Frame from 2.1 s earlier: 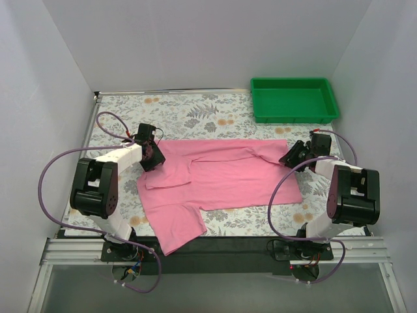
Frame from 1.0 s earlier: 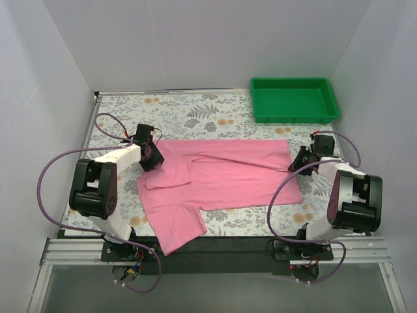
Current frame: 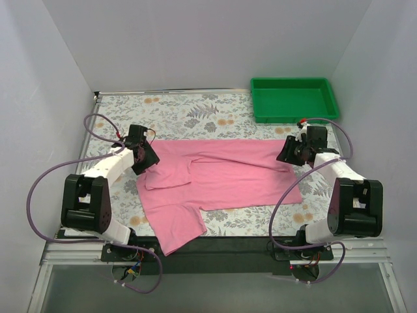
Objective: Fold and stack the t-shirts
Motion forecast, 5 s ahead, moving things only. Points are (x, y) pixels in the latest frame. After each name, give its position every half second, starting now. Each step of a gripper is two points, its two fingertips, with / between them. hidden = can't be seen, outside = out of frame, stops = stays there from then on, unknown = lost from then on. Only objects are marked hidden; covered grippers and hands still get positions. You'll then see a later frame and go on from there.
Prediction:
robot's left gripper: (145, 171)/(156, 164) (143, 163)/(153, 157) (143, 158)/(151, 152) (141, 156)/(148, 152) (143, 152)/(145, 151) (142, 148)/(145, 146) (142, 148)/(145, 146) (142, 148)/(145, 146) (142, 148)/(145, 146) (142, 148)/(145, 146) (142, 145)/(144, 143)
robot's right gripper: (278, 158)/(285, 160) (276, 159)/(284, 160) (276, 159)/(284, 160) (277, 159)/(284, 160) (278, 158)/(285, 159) (270, 161)/(278, 159) (265, 169)/(272, 165) (270, 168)/(277, 164) (276, 166)/(280, 164) (279, 165)/(283, 163) (284, 153)/(285, 152)

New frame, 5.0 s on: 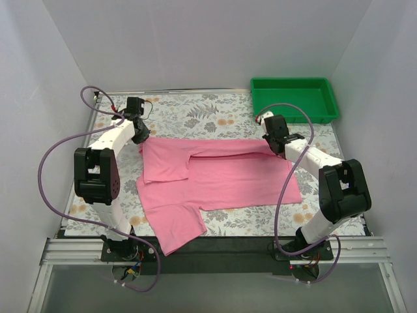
pink t-shirt: (208, 180) (205, 166) (207, 133) (211, 108) (203, 134) (201, 158) (203, 170) stops
robot's left gripper: (142, 141)/(144, 139) (134, 121)/(136, 120) (124, 83)/(126, 81) (87, 50)/(90, 48) (64, 51)/(67, 49) (140, 107)/(142, 105) (148, 116)/(150, 115) (144, 123)/(153, 116) (143, 137)/(150, 131) (148, 145)/(156, 141) (153, 146)/(155, 144)
robot's right gripper: (284, 146)/(285, 146) (289, 119)/(290, 119) (298, 88)/(299, 87) (344, 73)/(346, 72) (359, 88)/(361, 87) (293, 115)/(294, 114) (280, 121)/(281, 121) (280, 117)/(281, 117) stops

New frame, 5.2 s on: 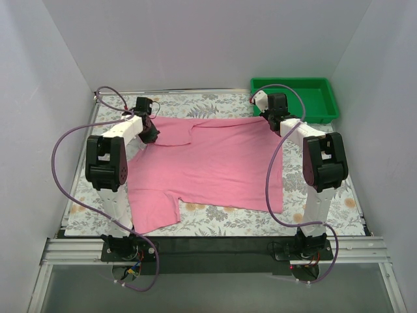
robot's left gripper: (152, 142)/(154, 141) (148, 126)/(150, 125) (146, 116)/(148, 115) (138, 100)/(140, 98) (139, 105)/(140, 103) (138, 108)/(140, 106) (138, 118)/(139, 116) (139, 132)/(141, 130) (140, 145)/(144, 141) (133, 137)/(146, 124) (136, 143)/(148, 135)
robot's right gripper: (280, 116)/(281, 116) (283, 113)/(284, 112) (283, 117)/(283, 116) (281, 122)/(282, 121) (282, 123)/(283, 122) (284, 121)/(284, 120) (283, 133)/(284, 132) (281, 144)/(282, 143) (277, 151)/(280, 148) (275, 144)/(287, 140) (287, 150)/(297, 153)

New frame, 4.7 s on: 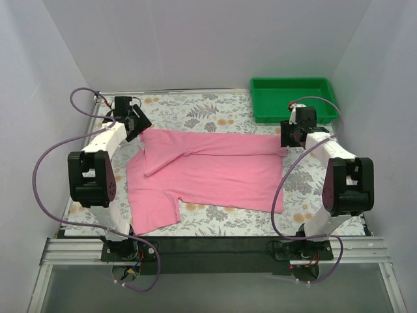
robot's left gripper: (136, 135)/(148, 126) (137, 143)/(148, 135) (141, 142)/(148, 137) (144, 141)/(147, 139) (144, 140)/(146, 139) (140, 131)/(142, 130) (138, 133)/(139, 132) (138, 136)/(140, 135) (131, 135)/(144, 128) (140, 126)/(146, 123) (140, 127)/(148, 123)
robot's right gripper: (282, 144)/(294, 143) (285, 150)/(294, 153) (283, 152)/(290, 155) (282, 153)/(288, 155) (285, 154)/(286, 154) (285, 153)/(286, 154) (283, 155)/(283, 155) (280, 154)/(283, 155) (278, 147)/(281, 149) (269, 141)/(273, 143) (278, 139)/(281, 141)

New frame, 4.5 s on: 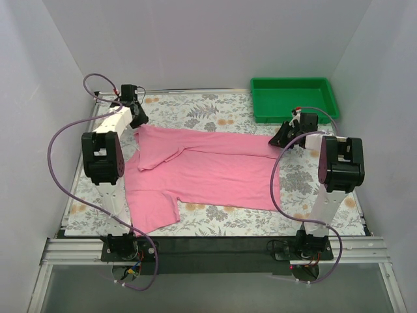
robot's left gripper: (140, 126)/(146, 123) (140, 127)/(148, 123) (142, 127)/(160, 121) (166, 165)/(176, 165) (171, 160)/(177, 160) (172, 155)/(177, 156) (174, 155)/(176, 155) (180, 157)/(182, 158) (187, 153)/(190, 153) (172, 167)/(184, 165) (149, 164)/(156, 159)
robot's right gripper: (269, 141)/(273, 143) (278, 139)/(281, 141) (273, 131)/(281, 132) (264, 159)/(271, 158) (265, 167)/(272, 166) (265, 168)/(272, 167) stops

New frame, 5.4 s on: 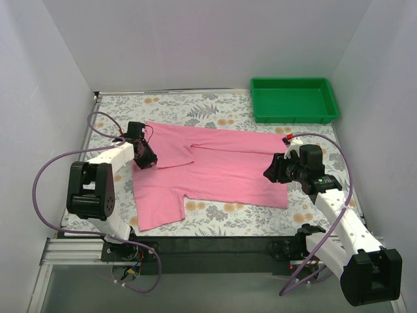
robot's left gripper: (150, 166)/(156, 162) (149, 165)/(151, 164) (134, 171)/(146, 163) (124, 186)/(133, 177) (129, 189)/(136, 181) (132, 193)/(137, 187) (130, 192)/(137, 184) (130, 191)/(137, 184) (130, 191)/(136, 185) stops
robot's right gripper: (264, 173)/(271, 172) (264, 173)/(271, 172) (266, 178)/(279, 178) (269, 183)/(290, 186) (270, 184)/(289, 188) (275, 188)/(294, 194) (278, 200)/(291, 205) (280, 204)/(289, 208) (280, 205)/(288, 208) (282, 207)/(285, 208) (283, 207)/(284, 207)

